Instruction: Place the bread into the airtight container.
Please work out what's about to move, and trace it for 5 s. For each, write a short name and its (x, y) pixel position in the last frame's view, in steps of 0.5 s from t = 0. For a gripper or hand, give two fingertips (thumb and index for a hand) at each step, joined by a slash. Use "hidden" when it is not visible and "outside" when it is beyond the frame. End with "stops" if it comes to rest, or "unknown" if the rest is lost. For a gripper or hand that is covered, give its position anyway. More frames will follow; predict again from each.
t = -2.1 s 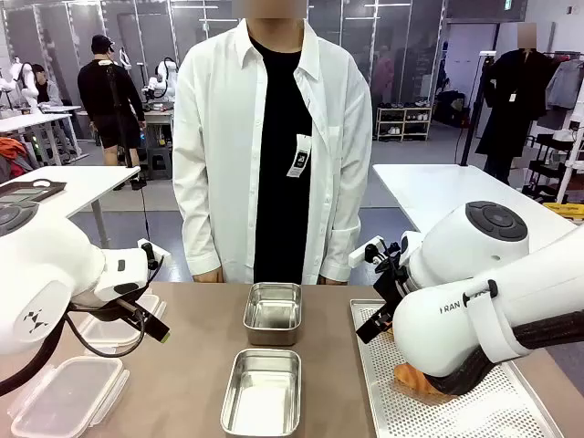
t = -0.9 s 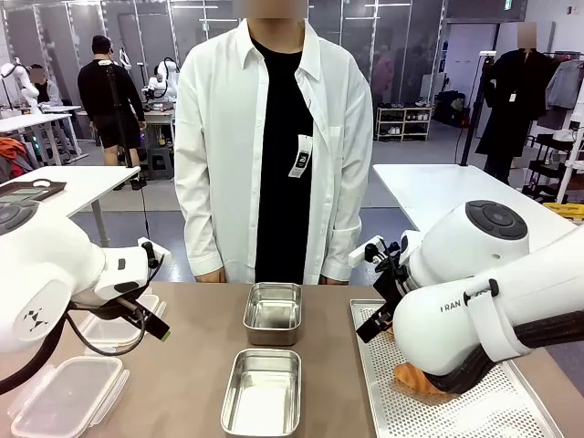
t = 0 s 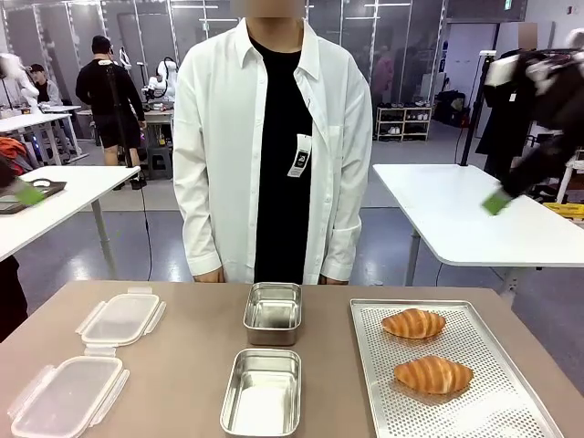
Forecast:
robot's left gripper: (41, 207)/(22, 190) outside outside stops
robot's right gripper: (519, 190)/(491, 208) outside outside outside (497, 254)/(506, 296) (467, 299)/(475, 339) (452, 321)/(460, 359) (443, 338)/(451, 375) (438, 352)/(444, 389) (438, 369)/(443, 398) (438, 376)/(441, 391)

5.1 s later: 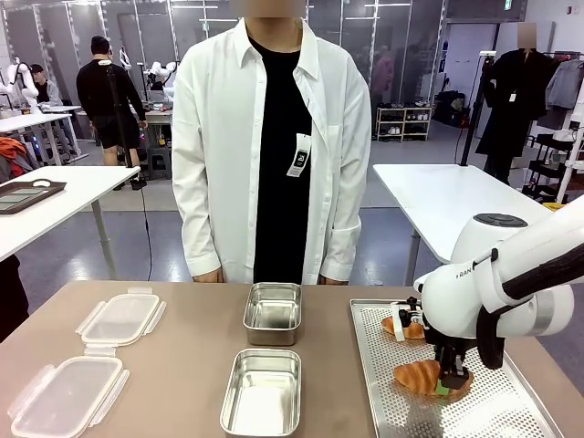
large croissant: (433, 378) (416, 348) (395, 312) (306, 345) (286, 353) (281, 355) (276, 364) (265, 381) (261, 395) (254, 404) (261, 405)
robot's right gripper: (438, 374)/(441, 392) (432, 343)/(435, 357) (403, 310)/(404, 324) (316, 341)/(313, 357) (294, 352)/(289, 368) (293, 352)/(288, 368) (283, 364)/(270, 374) (272, 381)/(253, 383) (280, 391)/(240, 392) (280, 388)/(233, 389) (283, 388)/(234, 389)

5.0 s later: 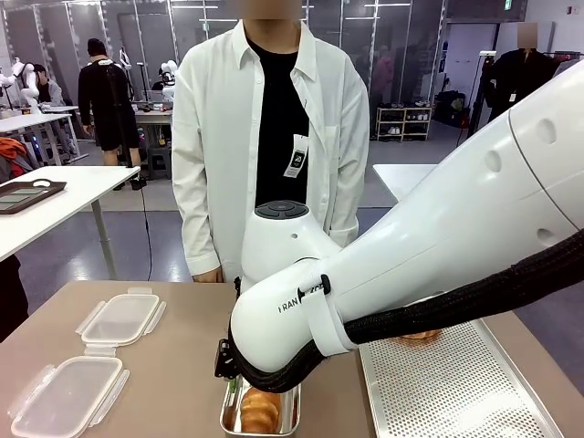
large translucent plastic lid: (69, 397) (69, 397) (69, 397) (69, 397) (69, 397) (69, 397) (74, 393) (83, 387) (206, 309) (277, 303) (271, 334)
hand on the left: (221, 285)/(214, 296) (219, 285)/(213, 296) (219, 285)/(213, 296) (220, 285)/(214, 296) (230, 281)/(223, 291) (185, 285)/(175, 295) (120, 316)/(105, 321) (64, 360)/(47, 356) (178, 284)/(151, 301) (243, 284)/(215, 308) (244, 324)/(224, 340)
hand on the right: outside outside outside outside (324, 287)/(328, 297) (277, 273)/(275, 286) (206, 299)/(202, 320) (138, 358)/(140, 388) (253, 303)/(251, 325) (315, 303)/(316, 321) (305, 324)/(320, 340)
robot's right gripper: (283, 388)/(234, 389) (283, 388)/(234, 389) (283, 388)/(234, 389) (295, 362)/(243, 364) (381, 290)/(326, 290) (500, 258)/(456, 265) (582, 253)/(544, 261) (492, 293)/(466, 301) (480, 297)/(454, 302) outside outside

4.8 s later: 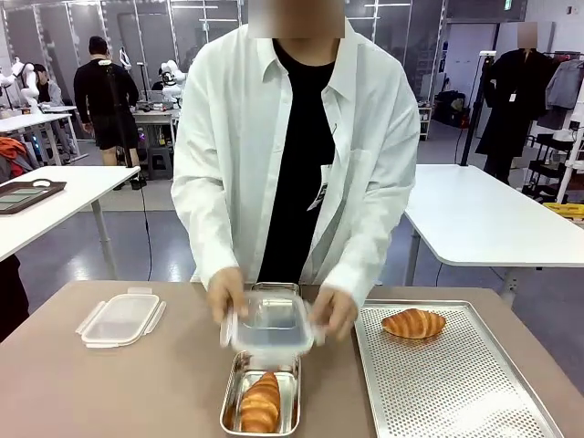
large translucent plastic lid: (272, 325) (269, 346) (267, 368) (265, 390) stops
hand on the left: (243, 313)/(220, 325) (247, 342)/(229, 362) (251, 370)/(239, 398) (255, 399)/(248, 435) (266, 410)/(256, 436) (268, 407)/(257, 436) (208, 285)/(194, 303) (223, 280)/(215, 290) (224, 282)/(216, 292) (237, 281)/(229, 288) (253, 280)/(247, 289)
hand on the right: (312, 321)/(329, 335) (294, 329)/(306, 349) (275, 336)/(282, 363) (256, 344)/(258, 377) (260, 353)/(261, 379) (263, 359)/(260, 382) (285, 325)/(279, 332) (345, 256)/(349, 266) (344, 278)/(346, 287) (318, 287)/(323, 299) outside
robot's right gripper: outside outside outside outside outside outside outside outside outside outside (521, 258)/(518, 292)

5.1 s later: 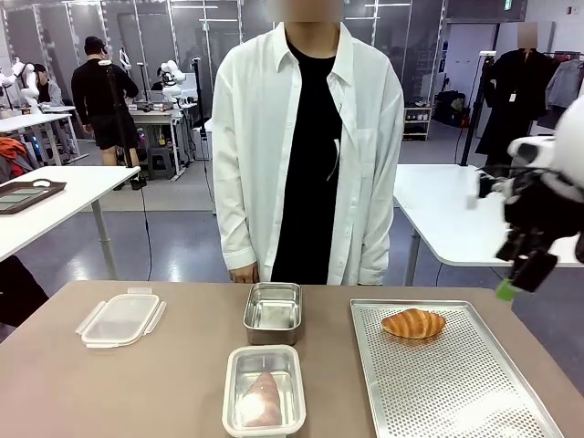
small croissant: (413, 324) (413, 324) (413, 324) (413, 324) (413, 324) (413, 324) (413, 324) (413, 324) (413, 324) (413, 315) (413, 301)
hand on the left: (256, 280)/(250, 289) (248, 281)/(242, 290) (229, 281)/(222, 292) (225, 283)/(218, 294) stops
robot's right gripper: (501, 261)/(501, 295) (461, 277)/(469, 313) (460, 277)/(469, 313) (452, 276)/(459, 310) (428, 274)/(435, 305) (417, 283)/(423, 311) (417, 296)/(424, 323) (415, 304)/(422, 330) (413, 314)/(419, 337) (414, 323)/(417, 333) (415, 307)/(418, 316)

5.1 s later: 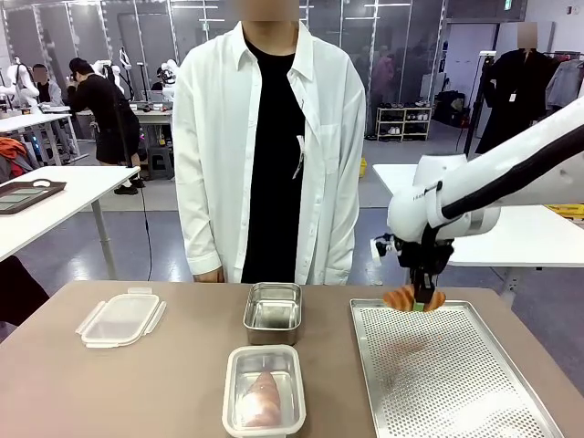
small croissant: (413, 298) (367, 285) (321, 277) (285, 289) (282, 290) (280, 291) (275, 293) (273, 295) (274, 301) (277, 309) (278, 315)
robot's right gripper: (415, 300)/(417, 309) (394, 269)/(394, 278) (325, 279)/(322, 288) (289, 292)/(285, 301) (287, 292)/(282, 301) (286, 292)/(281, 301) (276, 297)/(265, 302) (276, 296)/(261, 297) (286, 302)/(255, 301) (288, 302)/(254, 301) (291, 302)/(255, 301)

